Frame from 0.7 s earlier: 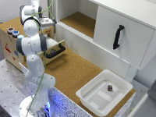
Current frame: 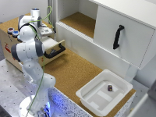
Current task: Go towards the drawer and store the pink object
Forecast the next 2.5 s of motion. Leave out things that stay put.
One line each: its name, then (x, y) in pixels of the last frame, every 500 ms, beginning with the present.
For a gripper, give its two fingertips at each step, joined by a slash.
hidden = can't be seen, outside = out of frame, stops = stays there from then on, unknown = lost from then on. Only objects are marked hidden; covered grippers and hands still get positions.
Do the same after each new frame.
gripper: (40, 41)/(37, 42) (40, 42)/(37, 43) (41, 43)/(38, 44) (43, 39)/(38, 41) (45, 28)/(37, 31) (46, 26)/(38, 28)

